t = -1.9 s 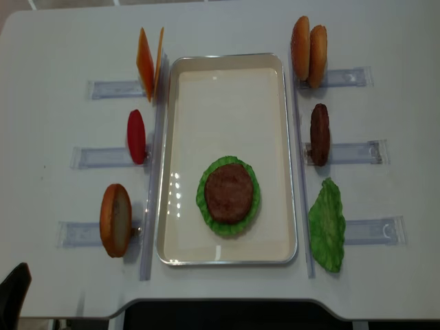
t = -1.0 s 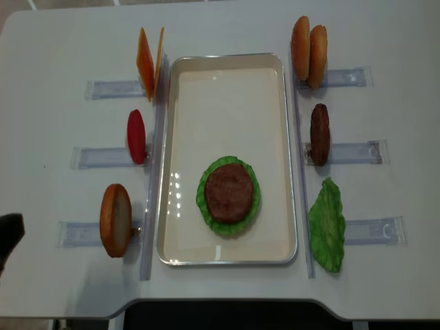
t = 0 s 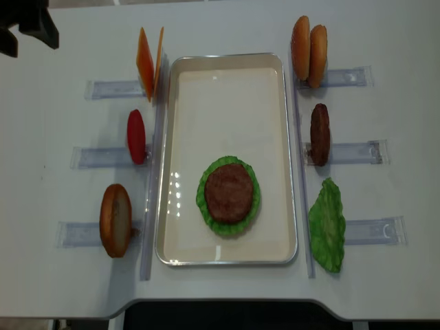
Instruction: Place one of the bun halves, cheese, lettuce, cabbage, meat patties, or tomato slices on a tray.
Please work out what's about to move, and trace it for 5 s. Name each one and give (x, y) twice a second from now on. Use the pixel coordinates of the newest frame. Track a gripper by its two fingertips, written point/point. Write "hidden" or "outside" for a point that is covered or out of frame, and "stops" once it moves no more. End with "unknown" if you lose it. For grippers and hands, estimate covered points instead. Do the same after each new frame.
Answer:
orange cheese slice: (158, 65) (158, 65) (158, 65) (158, 65) (158, 65) (158, 65) (158, 65) (159, 65) (158, 64) (161, 37) (161, 49)
black robot gripper: (56, 48)/(15, 56) (69, 28)/(30, 35) (81, 7)/(46, 13) (118, 6)/(84, 8) (162, 30)/(129, 30) (177, 50)/(146, 50) (177, 61)/(151, 61) (171, 64)/(158, 63) (165, 61)/(159, 60) (163, 30)/(158, 31) (158, 43)/(154, 43)

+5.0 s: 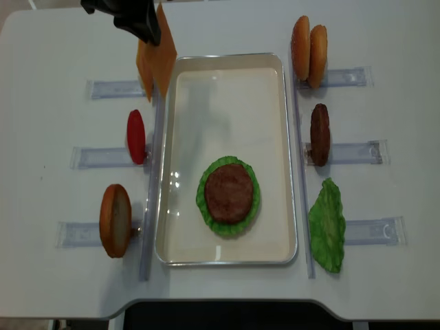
orange cheese slice: (161, 50) (183, 78) (203, 134) (230, 167) (235, 178) (233, 187) (230, 189) (228, 191) stops
black robot gripper: (158, 45)/(153, 45) (177, 71)/(172, 71) (197, 127)/(192, 127) (221, 160)/(216, 160) (227, 170)/(223, 172) (224, 179)/(220, 180) (220, 181)/(215, 183) (218, 181)/(209, 183) (217, 176)/(199, 181) (185, 156)/(163, 156) (153, 135)/(126, 131)

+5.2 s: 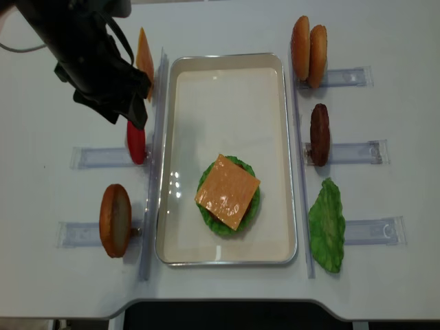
black robot gripper: (142, 129)/(115, 123) (74, 105)/(47, 105) (31, 123)/(9, 127) (12, 186)/(0, 191) (14, 238)/(3, 243) (17, 249)/(10, 254) (20, 261)/(17, 265) stops

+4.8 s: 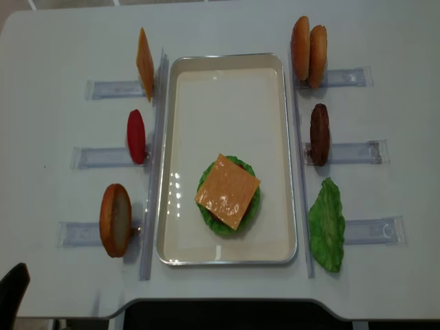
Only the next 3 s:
black robot gripper: (24, 263)/(21, 266) (17, 263)/(13, 265) (13, 263)/(8, 265) (11, 263)/(1, 262) stops

